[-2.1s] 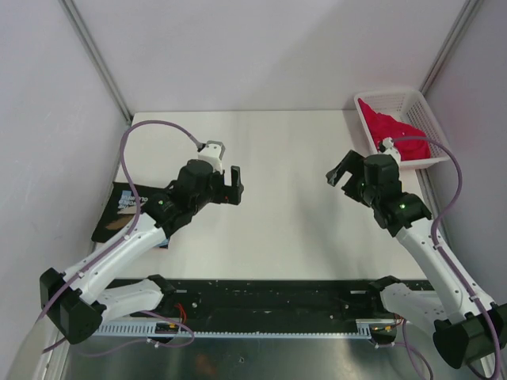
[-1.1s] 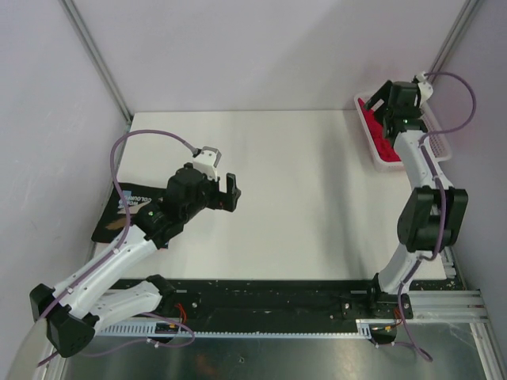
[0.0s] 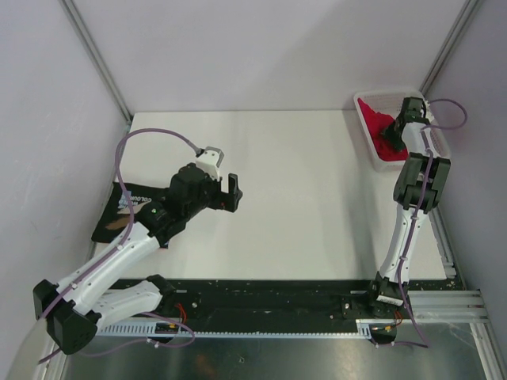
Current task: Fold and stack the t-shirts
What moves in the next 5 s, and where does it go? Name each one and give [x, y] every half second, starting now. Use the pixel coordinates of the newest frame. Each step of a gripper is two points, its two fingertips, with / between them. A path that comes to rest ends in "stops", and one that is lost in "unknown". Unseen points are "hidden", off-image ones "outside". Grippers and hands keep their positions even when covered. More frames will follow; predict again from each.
red t-shirt: [394, 135] [394, 127] [400, 103] [379, 135] [312, 181] [292, 188] [292, 188] [284, 186] [264, 182] [253, 182] [253, 182]
robot's left gripper: [214, 185]/[240, 192] [213, 184]/[239, 191] [209, 182]/[235, 188] [206, 182]/[232, 187] [208, 184]/[234, 190] [253, 221]/[275, 232] [317, 229]/[336, 241] [317, 235]/[317, 235] [213, 195]/[213, 195] [201, 203]/[216, 199] [219, 230]/[227, 229]
robot's right gripper: [386, 140]/[394, 148] [396, 124]/[396, 124] [427, 38]/[427, 38] [397, 33]/[397, 33] [267, 111]/[282, 115] [322, 150]/[341, 160] [367, 171]/[383, 185] [365, 173]/[381, 188] [327, 178]/[344, 188] [310, 175]/[326, 183] [310, 175]/[325, 182]

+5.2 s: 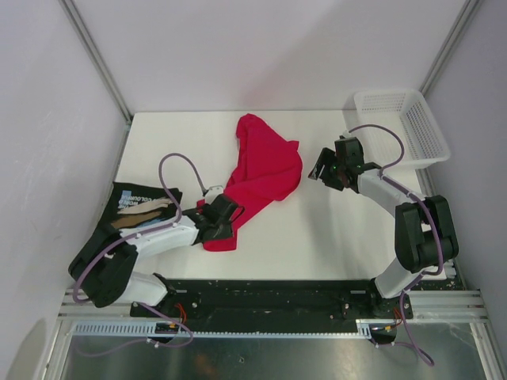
red t-shirt: [253, 182] [252, 182] [251, 183] [244, 184] [236, 186] [232, 187] [231, 187] [237, 188] [260, 191] [265, 182] [287, 188]
robot's left gripper: [220, 232]/[228, 231] [225, 226]/[233, 225] [227, 222]/[227, 222] [193, 205]/[193, 205] [172, 208]/[172, 208] [166, 209]/[166, 209] [166, 209]/[166, 209] [166, 209]/[166, 209] [166, 189]/[166, 189] [160, 163]/[160, 163] [159, 154]/[159, 154]
robot's right gripper: [310, 176]/[325, 183] [311, 177]/[325, 183] [310, 178]/[324, 185] [295, 174]/[309, 179] [284, 162]/[297, 169] [285, 158]/[294, 164] [282, 155]/[286, 158] [309, 160]/[309, 160] [391, 134]/[391, 134] [422, 114]/[422, 114] [428, 104]/[428, 104]

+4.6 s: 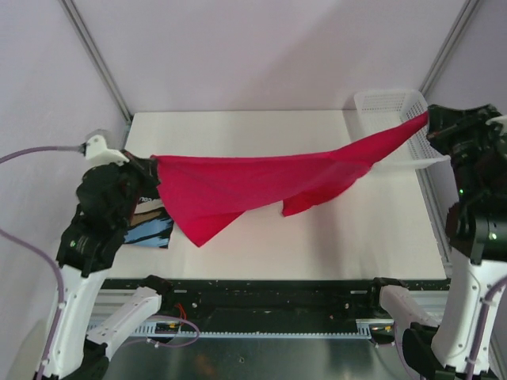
red t-shirt: [265, 180] [293, 190] [284, 134] [305, 121] [302, 154] [284, 185] [274, 191] stops
robot's left gripper: [154, 158]/[154, 158] [170, 149]/[170, 149] [184, 68]/[184, 68] [156, 62]/[156, 62] [127, 103]/[127, 103] [180, 99]/[180, 99] [205, 129]/[205, 129] [187, 122]/[202, 113] [183, 142]/[199, 131] [185, 193]/[200, 182] [171, 204]/[186, 192]
robot's right gripper: [433, 106]/[433, 106] [414, 103]/[414, 103] [402, 47]/[402, 47] [469, 35]/[469, 35] [504, 71]/[504, 71] [417, 33]/[417, 33] [336, 103]/[336, 103] [329, 81]/[343, 87] [333, 125]/[347, 134] [349, 182]/[359, 190] [354, 198]/[362, 206]

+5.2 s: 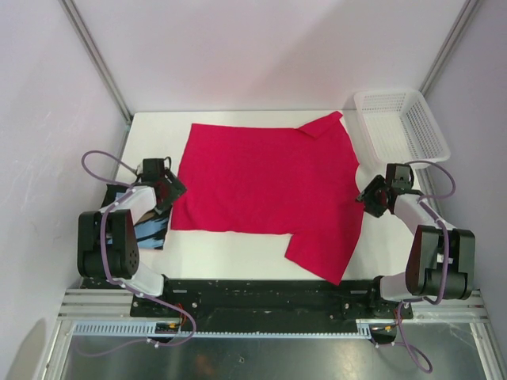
robot's left gripper: [167, 206]/[182, 193] [166, 207]/[181, 194] [175, 205]/[190, 193] [176, 209]/[192, 197] [171, 217]/[186, 204] [173, 226]/[182, 217] [174, 232]/[180, 226] [170, 234]/[177, 227] [174, 231]/[174, 231] [171, 226]/[171, 226] [169, 216]/[169, 216]
robot's right gripper: [356, 200]/[364, 208] [359, 205]/[366, 212] [354, 228]/[360, 234] [350, 243]/[356, 248] [355, 244]/[355, 244] [361, 245]/[361, 245] stops

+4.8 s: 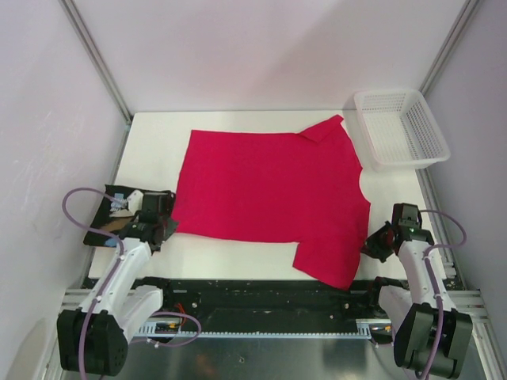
red t-shirt: [277, 195] [276, 183] [276, 175] stops
robot's left gripper: [169, 227]/[169, 227] [180, 187]/[180, 187] [183, 183]/[183, 183] [180, 183]/[180, 183] [177, 182]/[177, 182] [177, 184]/[177, 184] [178, 184]/[178, 184] [177, 184]/[177, 184] [170, 185]/[184, 174] [174, 191]/[185, 182] [162, 197]/[171, 187]
robot's right gripper: [361, 250]/[361, 250] [351, 206]/[351, 206] [353, 192]/[353, 192] [355, 192]/[355, 192] [358, 192]/[358, 192] [362, 192]/[362, 192] [361, 190]/[361, 190] [359, 191]/[359, 191] [355, 184]/[364, 193] [353, 191]/[361, 198] [353, 204]/[361, 211]

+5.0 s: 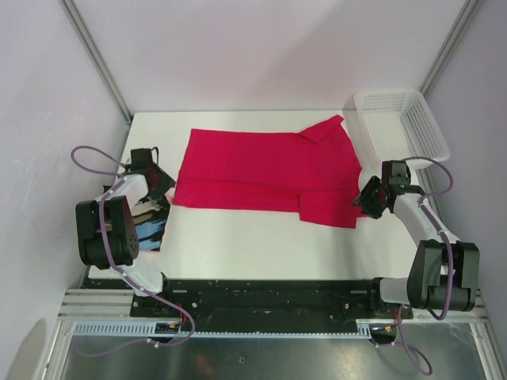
robot's left gripper: [162, 197]/[172, 187] [178, 190]/[187, 182] [178, 196]/[186, 189] [175, 199]/[184, 192] [175, 199]/[184, 191] [176, 198]/[185, 191] [179, 193]/[187, 185] [180, 194]/[189, 187] [181, 194]/[190, 187] [182, 192]/[192, 185] [185, 199]/[194, 192]
robot's right gripper: [353, 205]/[361, 211] [353, 206]/[360, 212] [351, 209]/[359, 215] [351, 217]/[358, 223] [352, 225]/[358, 230] [351, 224]/[351, 224] [342, 178]/[342, 178] [338, 163]/[338, 163] [343, 156]/[343, 156] [341, 155]/[348, 162] [356, 187]/[360, 192]

